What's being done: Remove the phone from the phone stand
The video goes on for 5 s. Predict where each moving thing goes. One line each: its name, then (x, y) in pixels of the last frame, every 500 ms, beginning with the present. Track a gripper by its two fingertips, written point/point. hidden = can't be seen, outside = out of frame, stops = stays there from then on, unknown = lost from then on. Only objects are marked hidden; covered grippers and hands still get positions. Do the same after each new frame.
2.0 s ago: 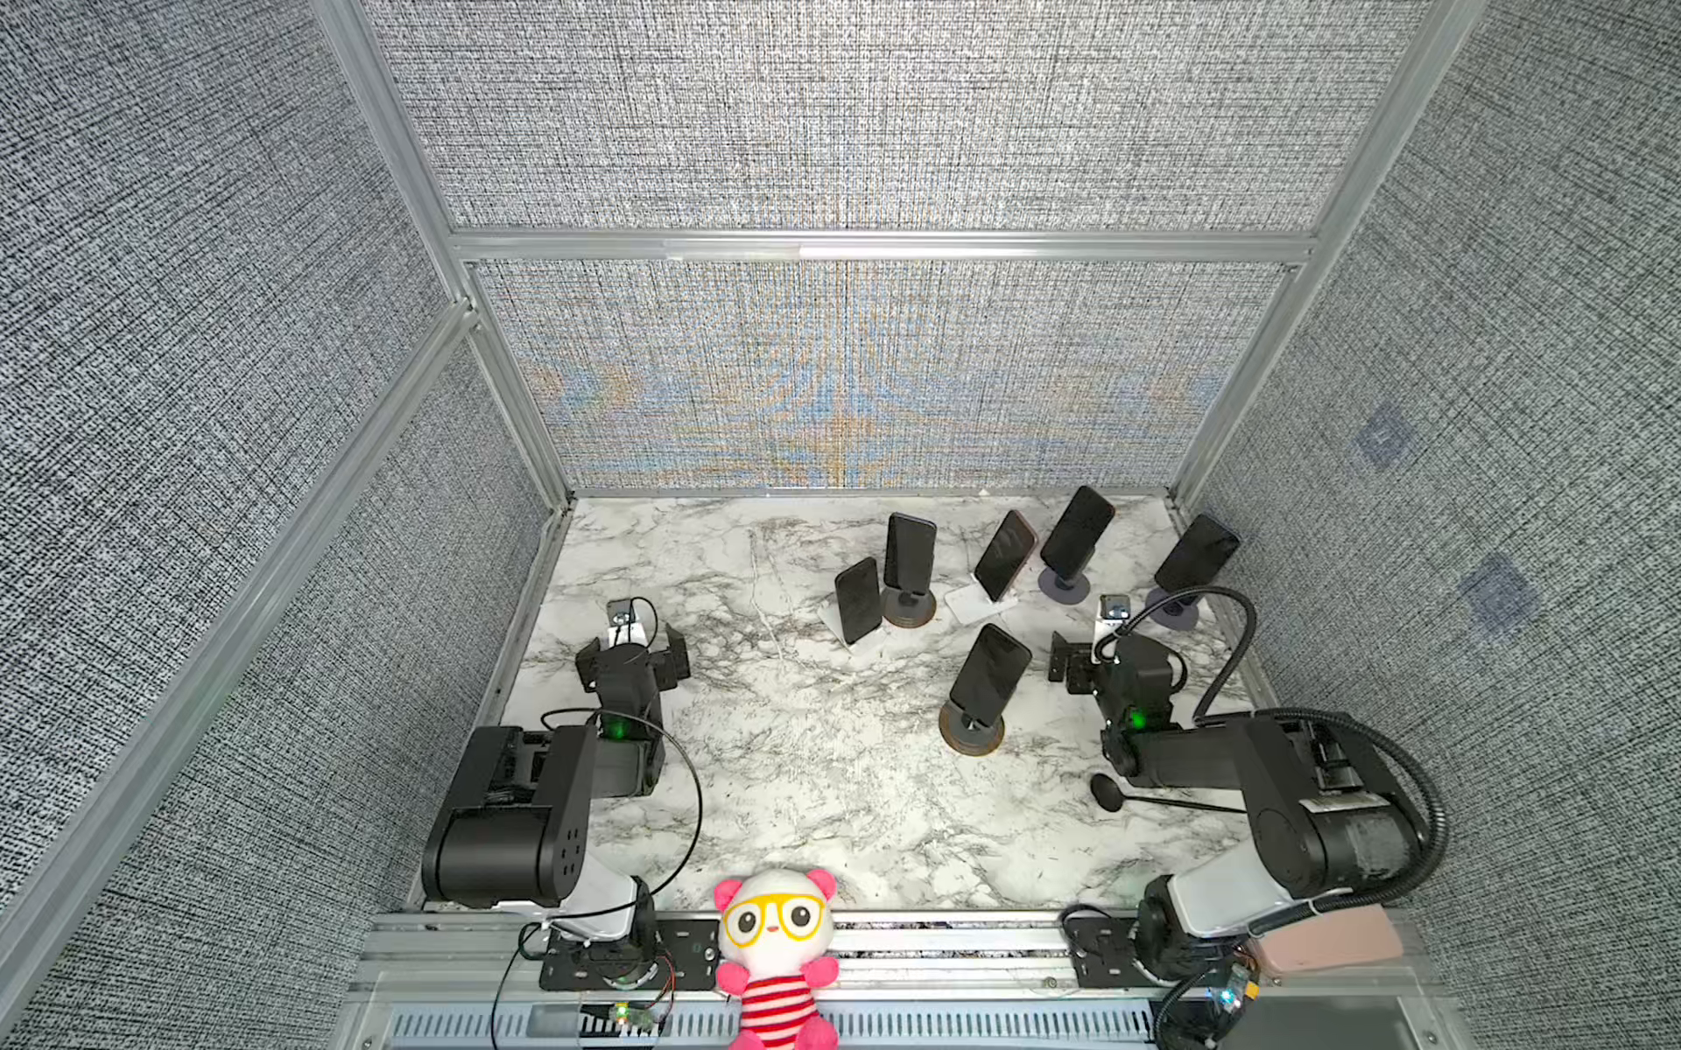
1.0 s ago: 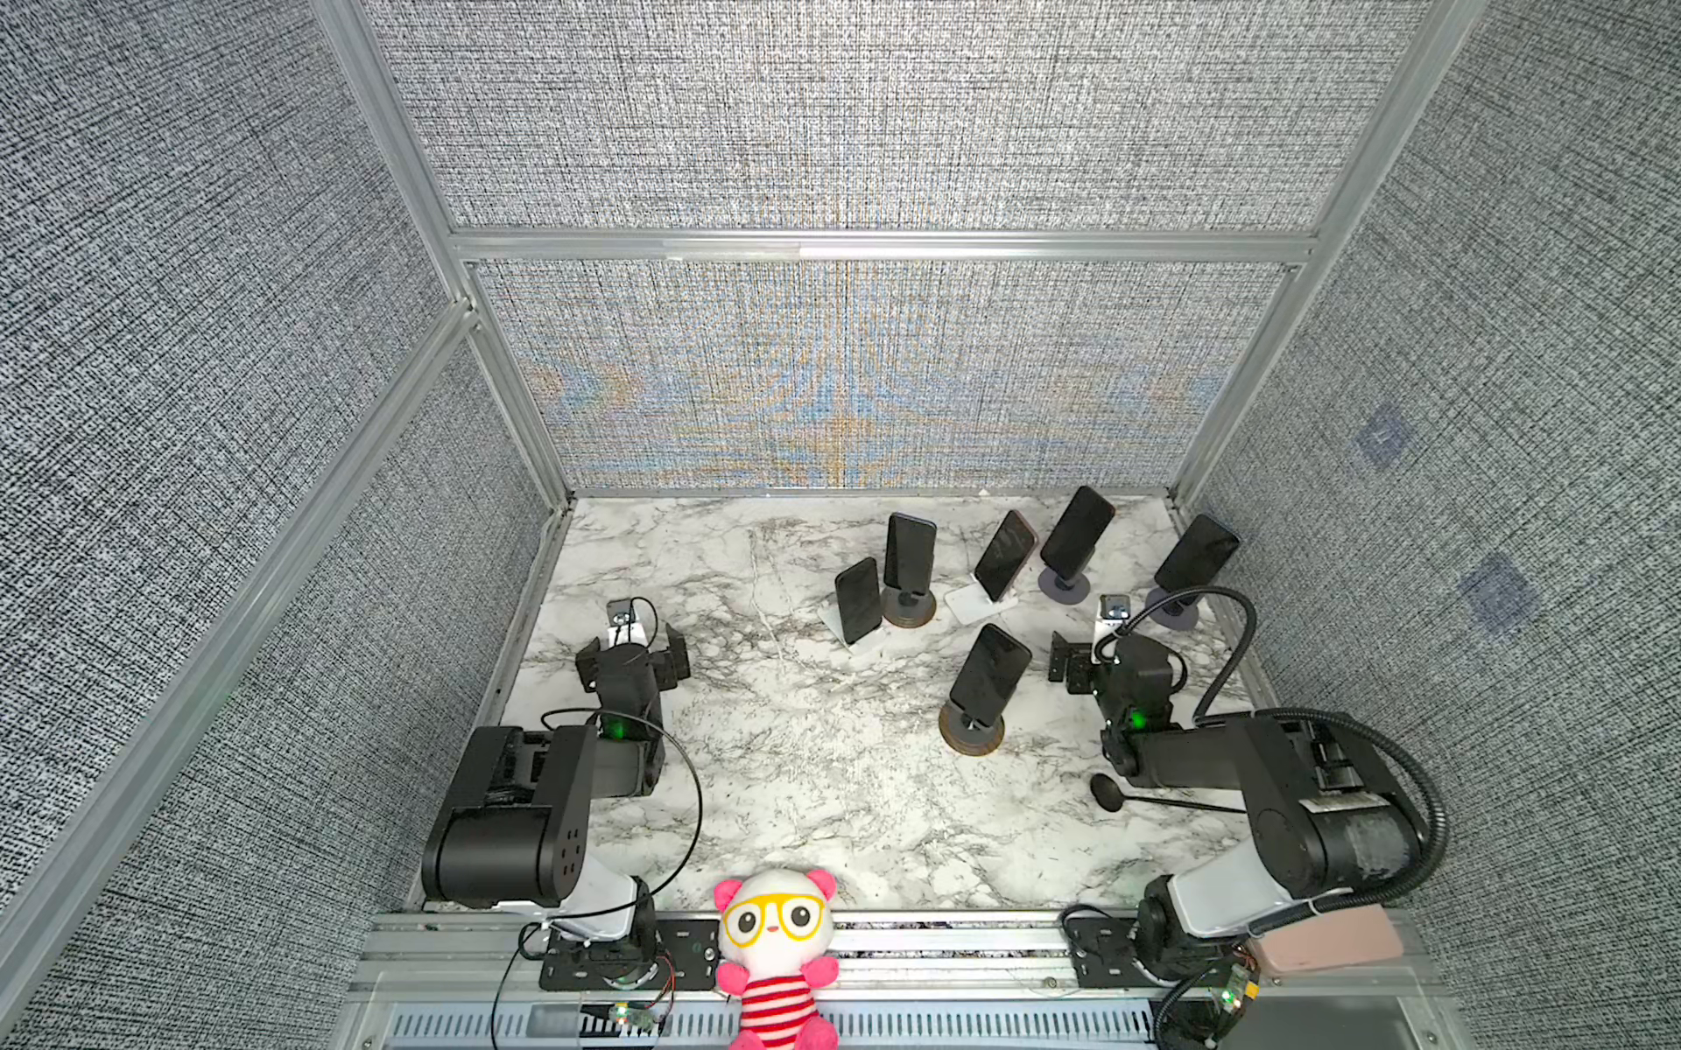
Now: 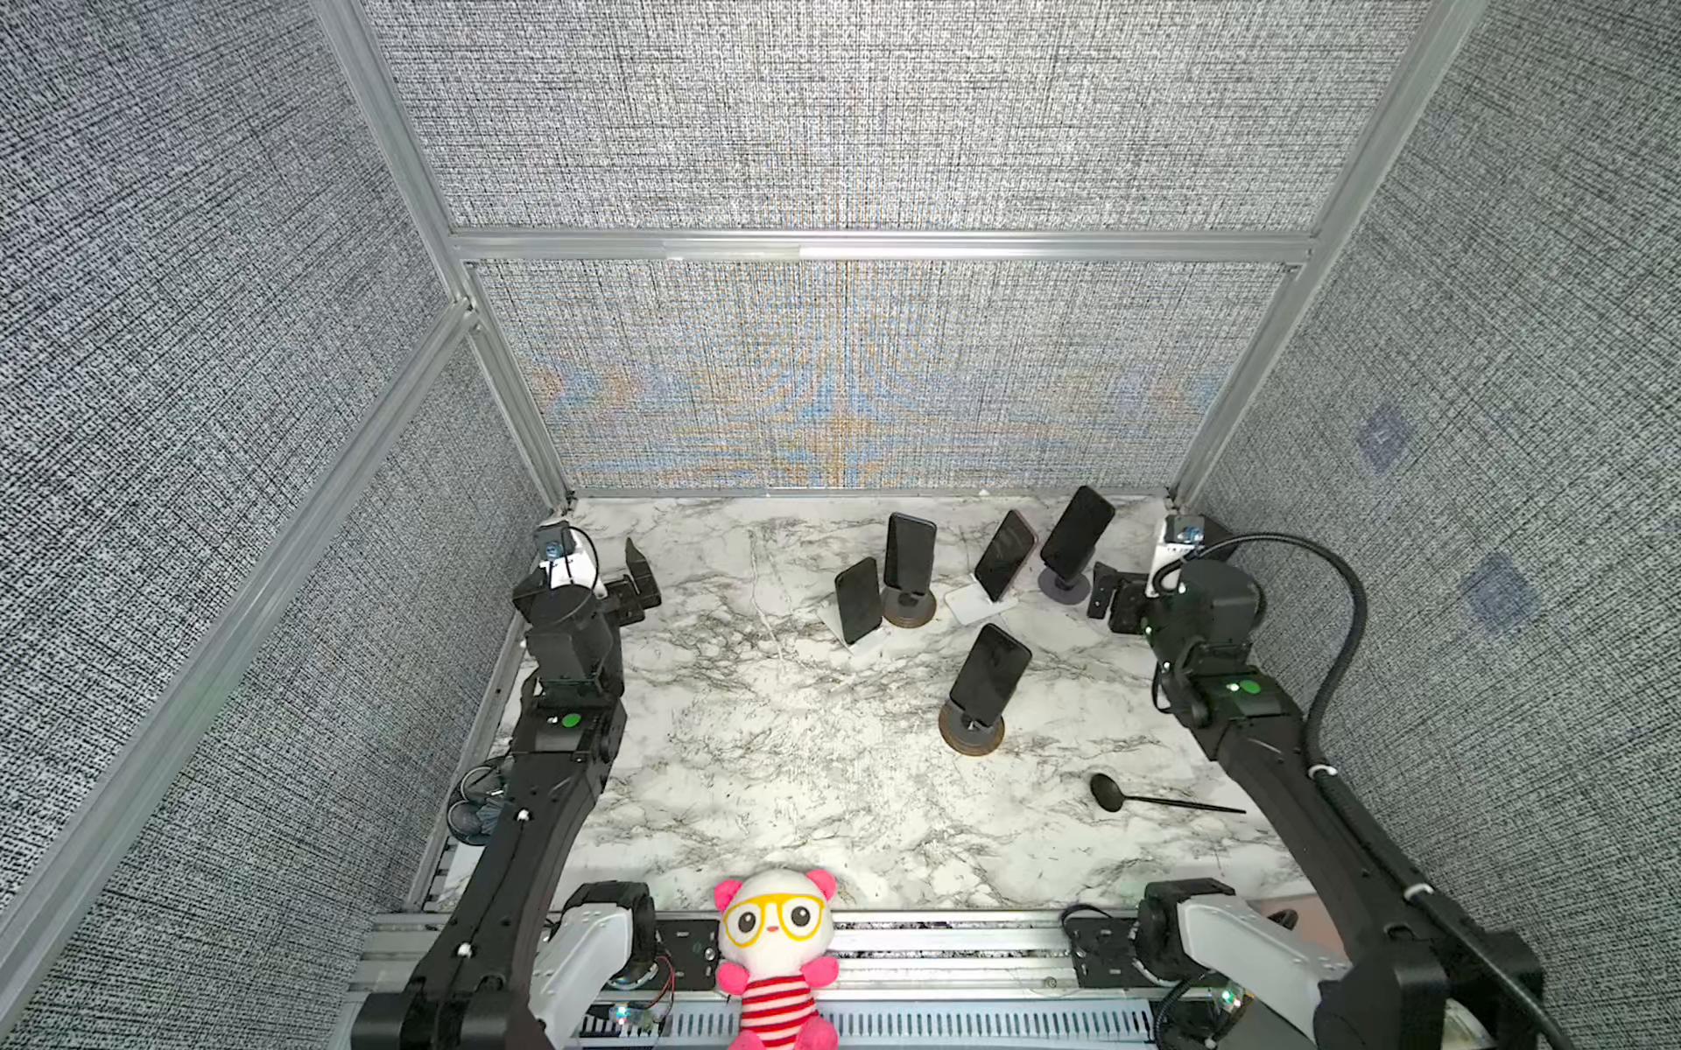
black smartphone: (990, 672) (990, 672) (990, 672) (990, 672) (990, 667) (990, 660) (974, 652) (946, 649) (935, 647) stops
robot's left gripper: (550, 565)/(628, 544) (660, 595)/(720, 591) (785, 589)/(828, 604) (813, 594)/(854, 611) (811, 587)/(853, 603) (823, 588)/(866, 610) (884, 601)/(921, 654) (908, 622)/(942, 677) (914, 628)/(948, 681) (917, 636)/(943, 673) (911, 634)/(938, 668)
robot's right gripper: (1098, 566)/(1172, 572) (1077, 616)/(1144, 615) (1029, 653)/(1060, 650) (1005, 636)/(1027, 635) (1000, 640)/(1009, 640) (1008, 636)/(1010, 636) (992, 612)/(993, 612) (959, 615)/(961, 615) (945, 618)/(947, 618) (941, 619)/(943, 619) (930, 617)/(951, 621)

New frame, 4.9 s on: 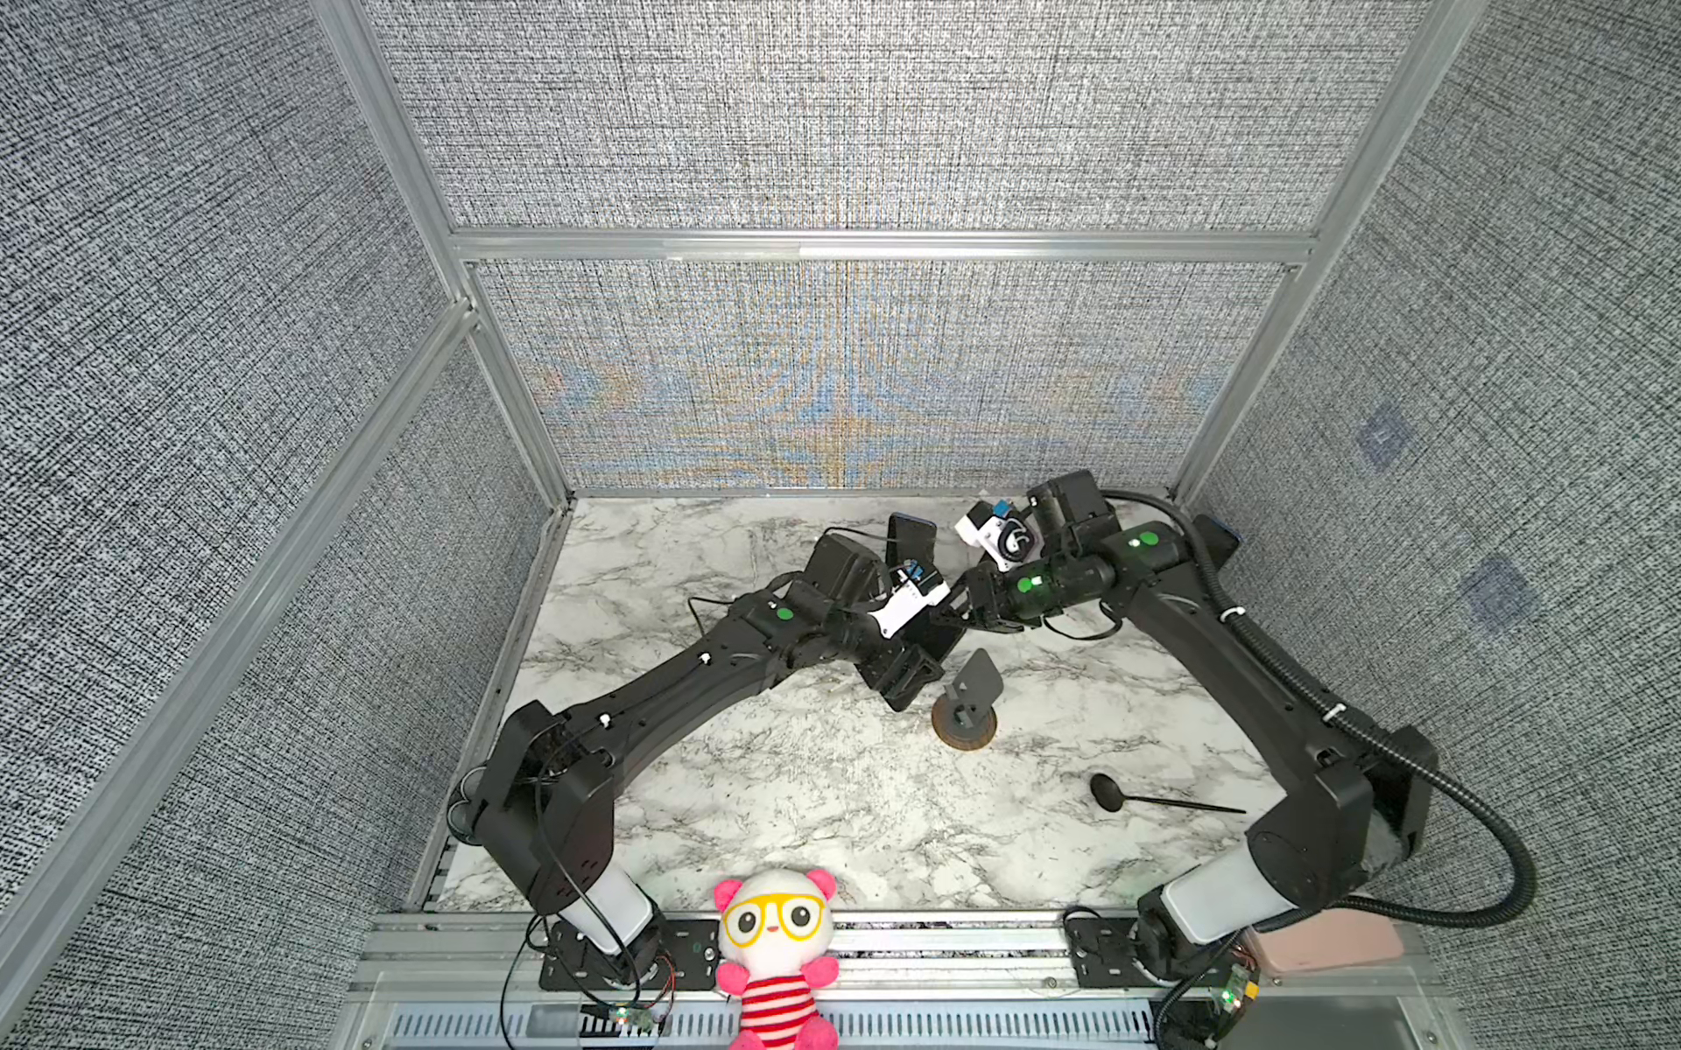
black smartphone: (927, 646) (904, 654) (777, 609) (765, 578) (768, 584) (777, 593) stops
robot's left gripper: (912, 635)/(938, 670) (893, 636)/(925, 668) (763, 603)/(806, 614) (740, 562)/(781, 560) (751, 589)/(790, 587) (763, 595)/(800, 592) (764, 596)/(802, 593) (762, 596)/(810, 594) (765, 568)/(821, 568) (791, 554)/(839, 575) (836, 552)/(865, 572)
robot's right gripper: (931, 617)/(949, 620) (955, 607)/(983, 612) (995, 607)/(1025, 615) (1022, 630)/(1055, 639) (1024, 645)/(1058, 654) (1027, 641)/(1061, 650) (1029, 644)/(1063, 652) (1033, 642)/(1068, 650) stops

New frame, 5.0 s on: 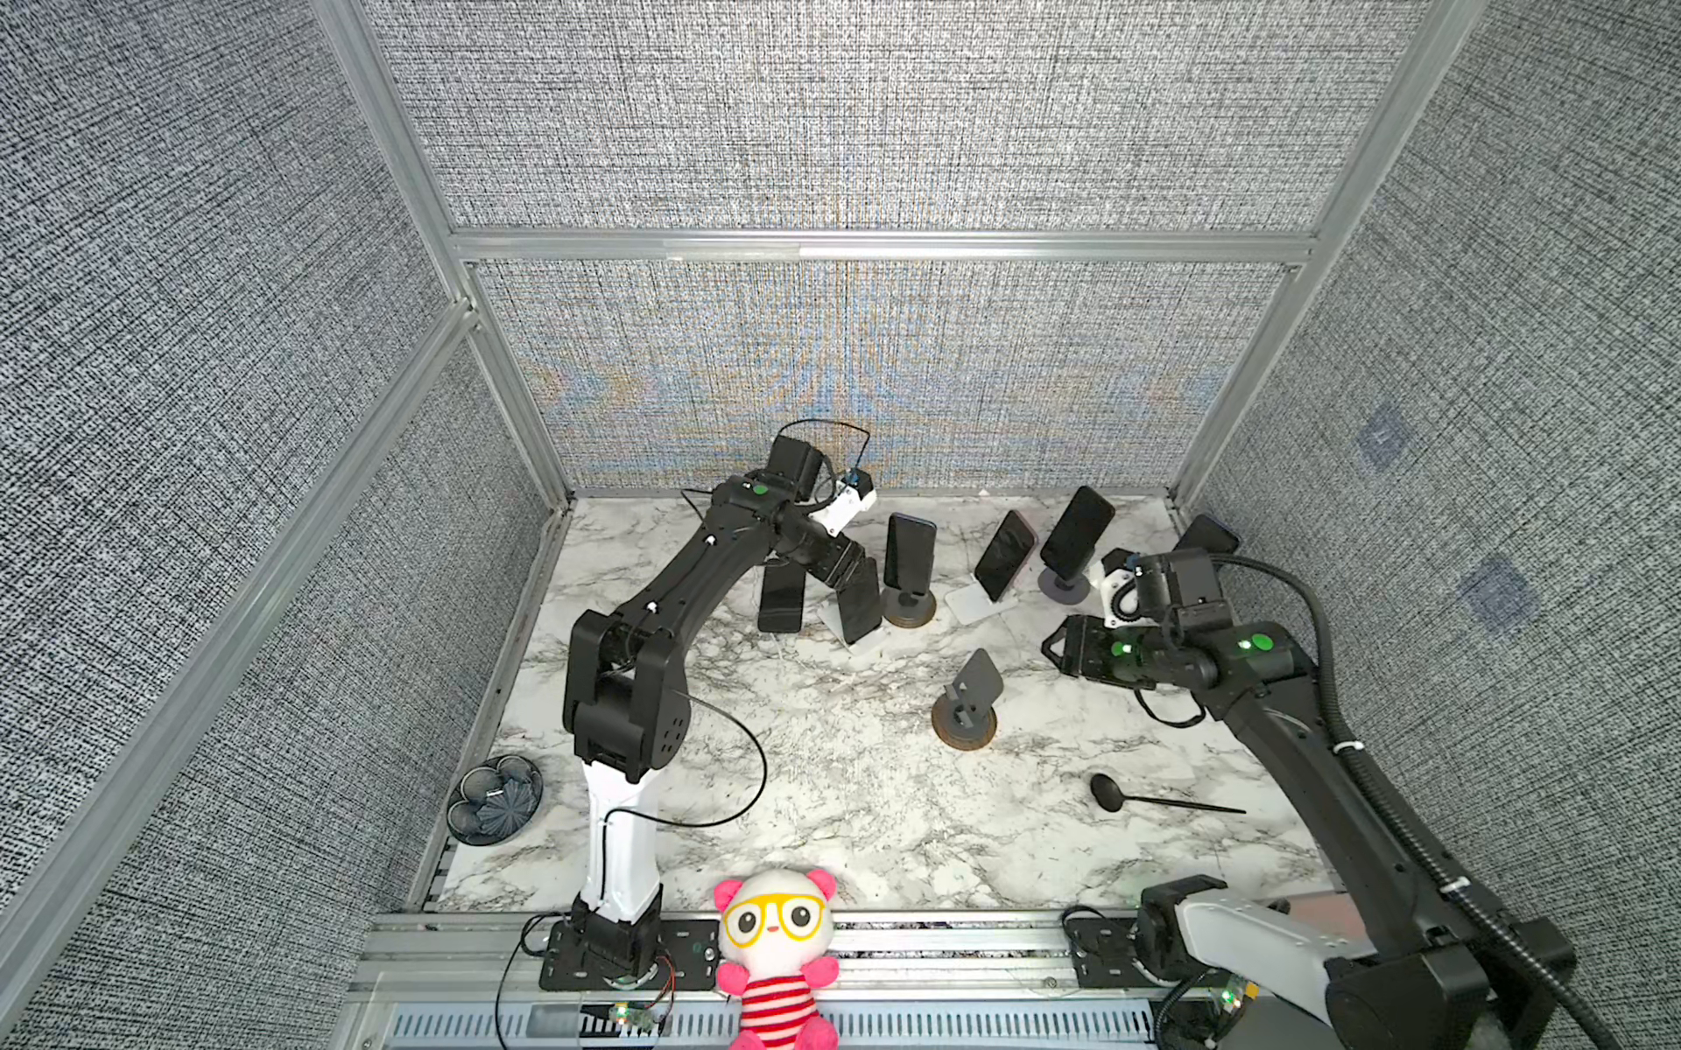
black smartphone: (859, 598) (859, 598) (860, 598) (869, 605) (892, 631) (901, 636) (918, 624) (931, 606) (916, 592) (904, 581) (853, 561)
robot's left gripper: (837, 555)/(865, 573) (844, 582)/(851, 587) (847, 579)/(850, 581) (854, 577)/(857, 579) (874, 607)/(875, 610) (880, 608)/(881, 611) (878, 598)/(887, 617) (879, 588)/(898, 607) (902, 579)/(910, 588) (907, 580)/(908, 582) (857, 549)/(859, 550)
robot's right gripper: (1044, 647)/(1079, 655) (1048, 648)/(1081, 656) (1044, 651)/(1077, 658) (1007, 631)/(1033, 633) (940, 620)/(949, 609) (914, 636)/(915, 627) (915, 624)/(915, 624) (943, 598)/(943, 597) (927, 583)/(927, 583) (921, 576)/(923, 572) (949, 587)/(967, 579)

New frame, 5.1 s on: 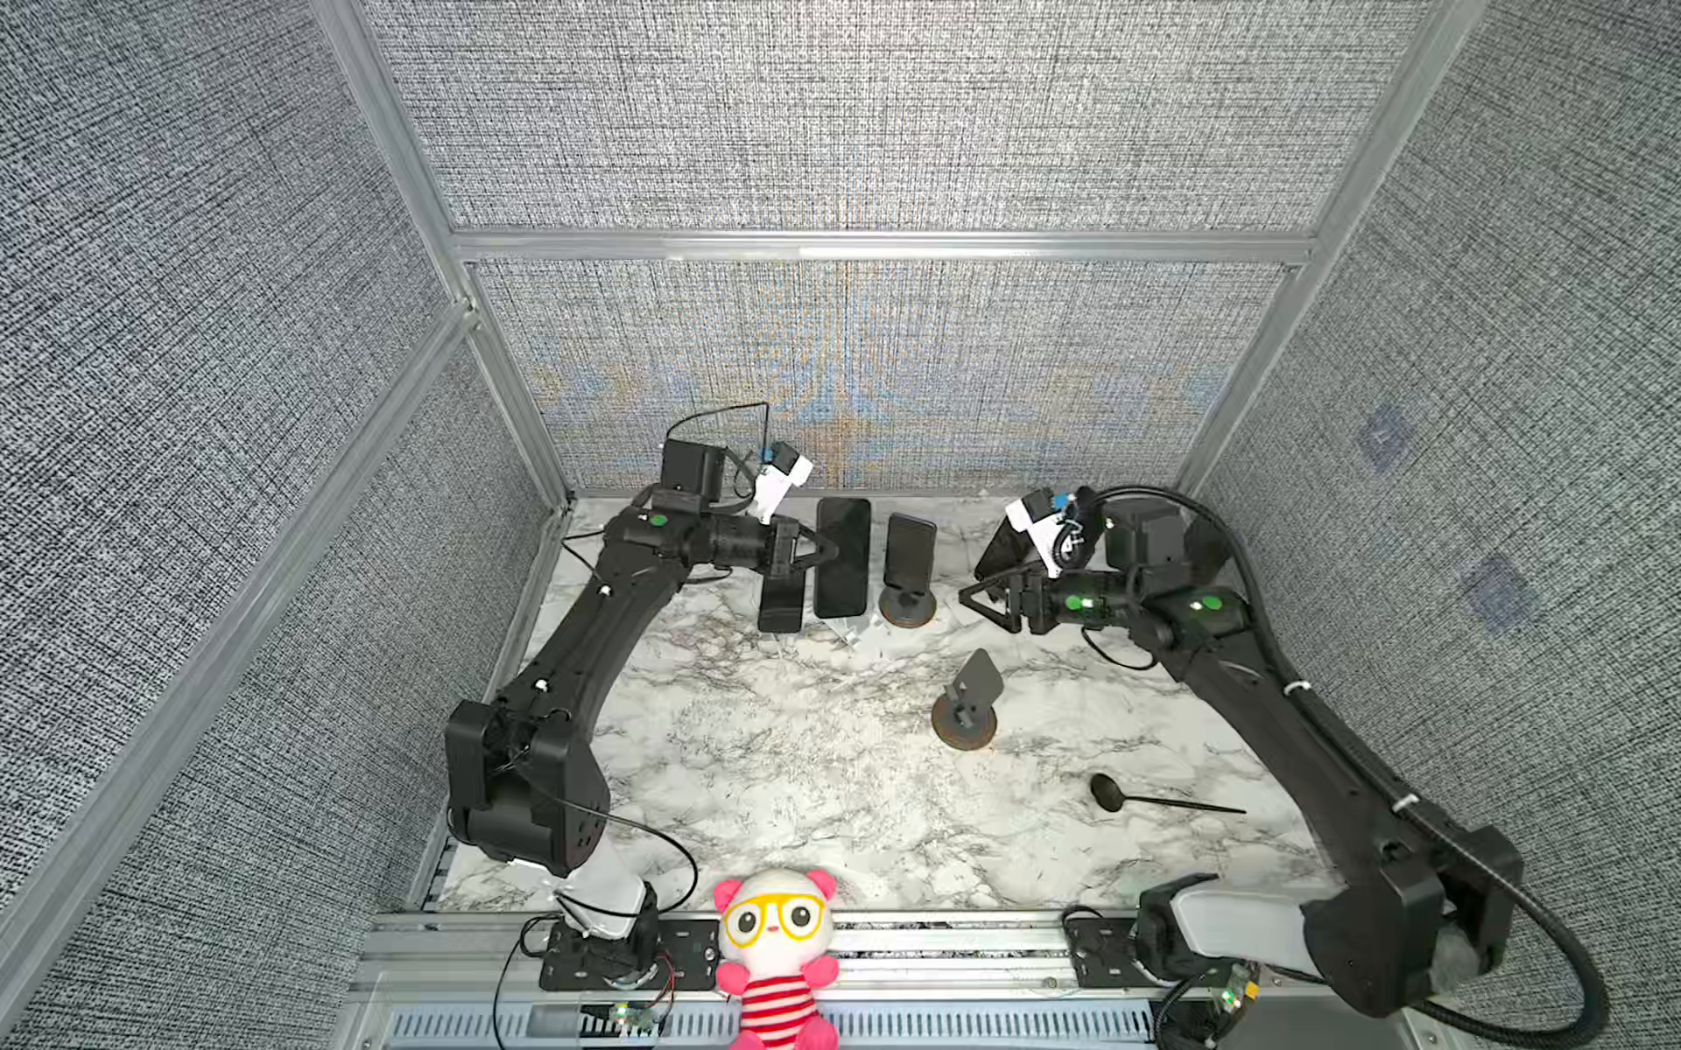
black smartphone: (843, 556) (784, 564) (725, 572) (733, 576) (739, 579) stops
robot's left gripper: (833, 549)/(835, 550) (735, 563)/(738, 563) (723, 562)/(726, 562) (734, 565)/(737, 565) (736, 570)/(738, 570) (735, 577)/(738, 576) (739, 578)/(742, 575) (728, 587)/(747, 575) (694, 593)/(726, 581) (656, 561)/(692, 551) (700, 582)/(734, 575)
robot's right gripper: (960, 595)/(982, 586) (1008, 646)/(1043, 637) (1020, 662)/(1056, 654) (1021, 664)/(1059, 656) (1019, 668)/(1057, 661) (1020, 667)/(1058, 660) (1021, 667)/(1060, 661) (1024, 671)/(1062, 664) (1028, 669)/(1067, 662) (1024, 637)/(1064, 631) (1064, 571)/(1106, 568)

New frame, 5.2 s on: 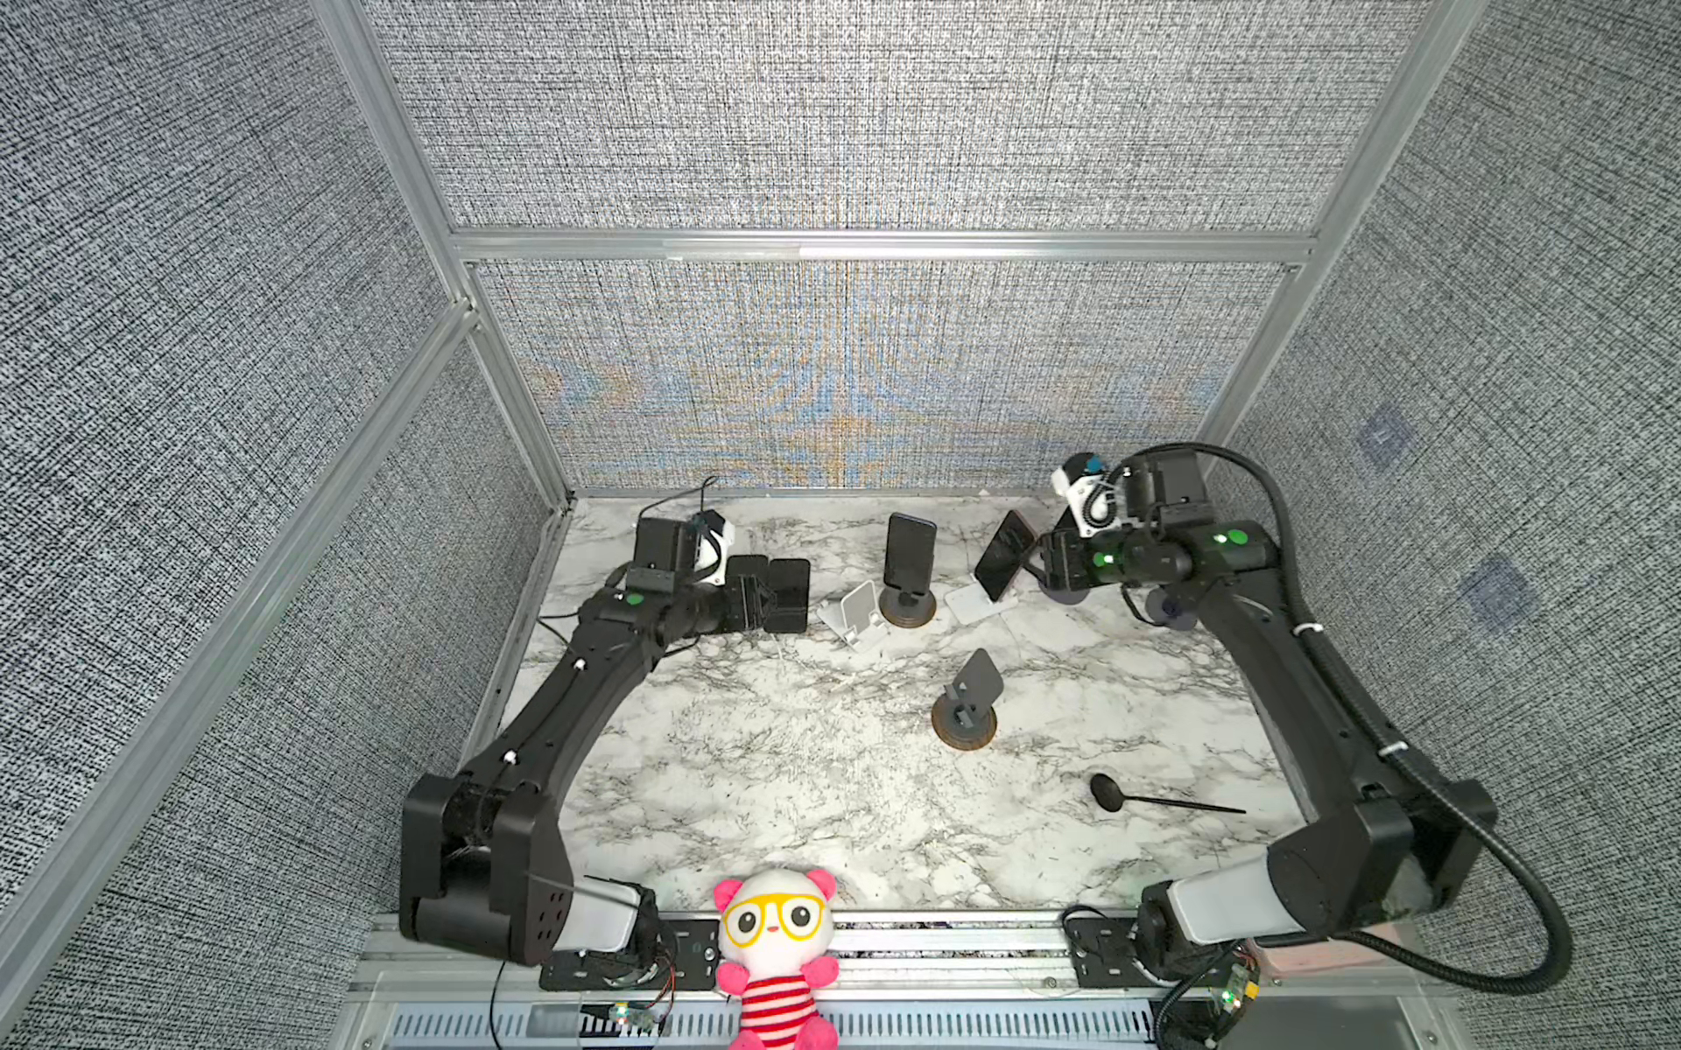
black smartphone: (909, 554) (909, 554) (909, 554) (907, 551) (911, 545) (917, 551) (911, 576) (906, 601) (899, 600) (891, 580) (831, 551)
robot's left gripper: (741, 604)/(773, 600) (771, 616)/(799, 615) (785, 606)/(810, 607) (786, 600)/(810, 601) (788, 589)/(812, 590) (823, 564)/(842, 572) (872, 594)/(880, 607) (890, 609)/(893, 616) (894, 613)/(895, 615) (888, 601)/(889, 603) (829, 542)/(832, 543)
robot's right gripper: (1023, 560)/(1060, 554) (943, 546)/(966, 532) (919, 537)/(934, 528) (916, 537)/(923, 532) (924, 528)/(925, 528) (949, 541)/(950, 540) (943, 570)/(944, 568) (931, 580)/(931, 579) (927, 583)/(926, 572) (949, 578)/(956, 561) (987, 590)/(1021, 568)

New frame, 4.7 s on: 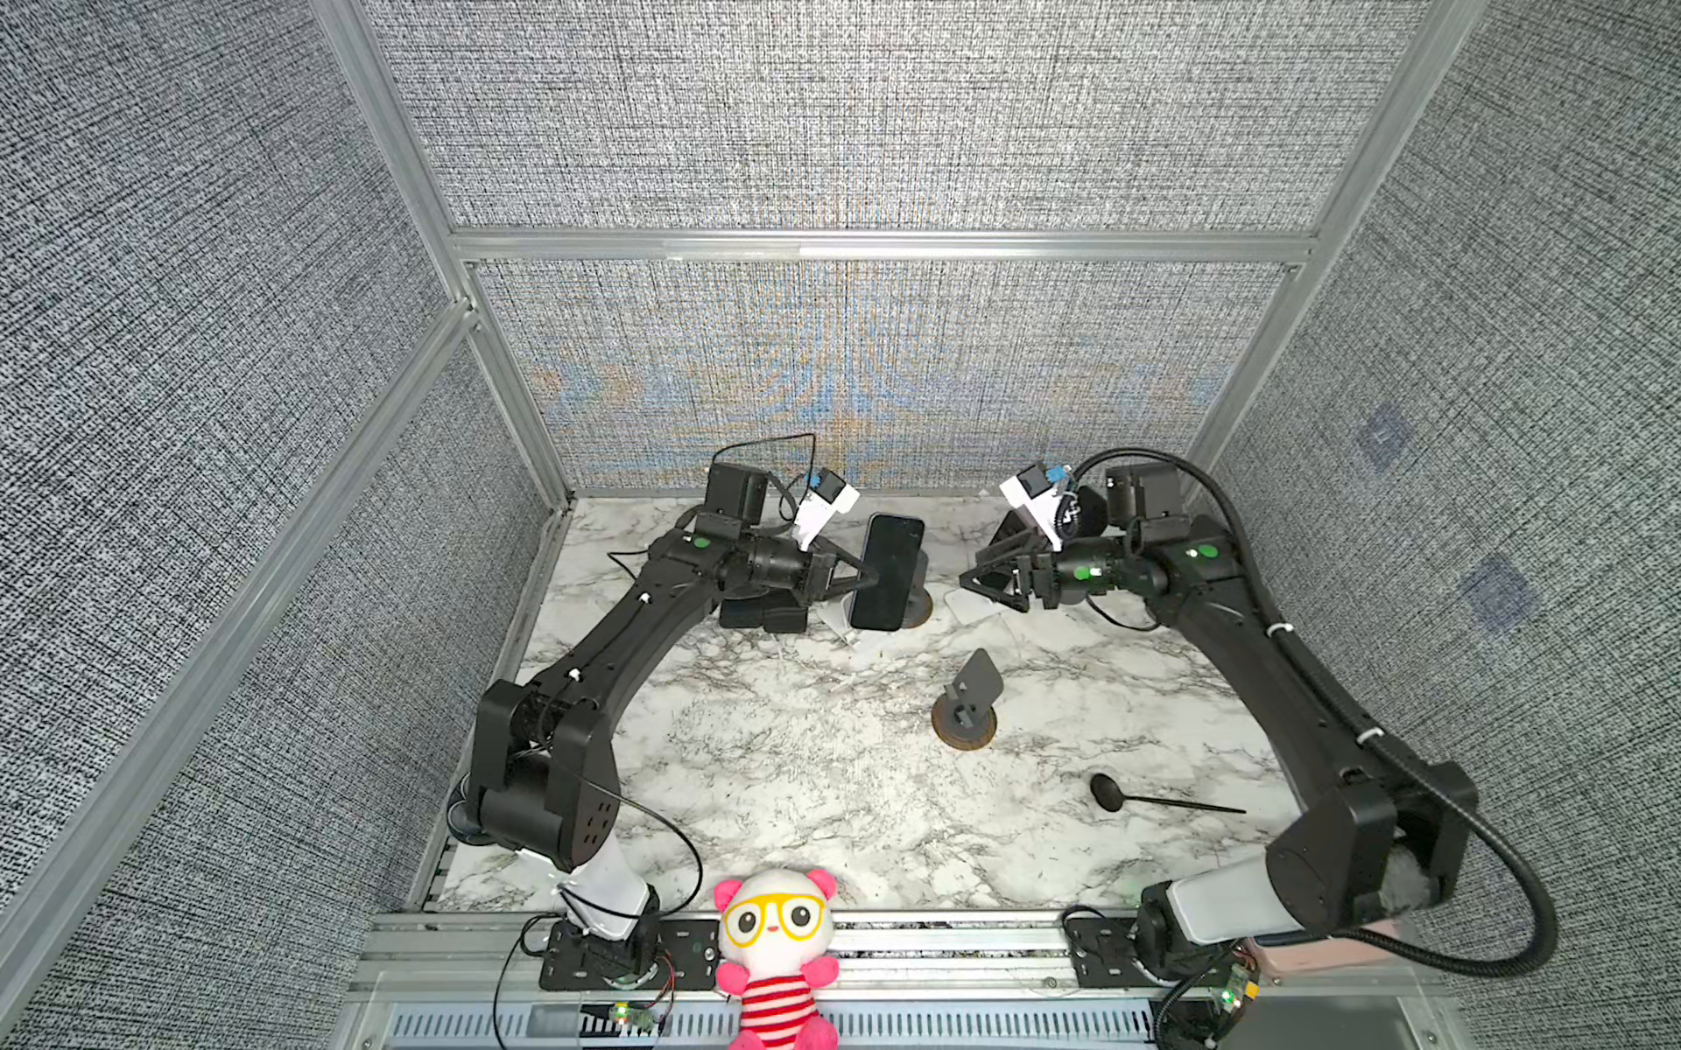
black smartphone: (888, 572) (792, 537) (722, 544) (700, 569) (701, 578) stops
robot's left gripper: (874, 575)/(876, 577) (783, 525)/(785, 525) (703, 549)/(706, 548) (694, 572)/(698, 571) (695, 579)/(698, 578) (701, 579)/(704, 578) (694, 592)/(707, 587) (686, 594)/(714, 583) (660, 582)/(697, 573) (695, 546)/(738, 545) (781, 569)/(819, 577)
robot's right gripper: (962, 580)/(977, 561) (999, 611)/(1039, 591) (1018, 659)/(1063, 643) (1024, 668)/(1071, 655) (1030, 677)/(1080, 666) (1034, 679)/(1085, 669) (1033, 678)/(1084, 668) (1035, 679)/(1087, 669) (1038, 662)/(1092, 654) (1052, 582)/(1098, 581) (1031, 543)/(1054, 543)

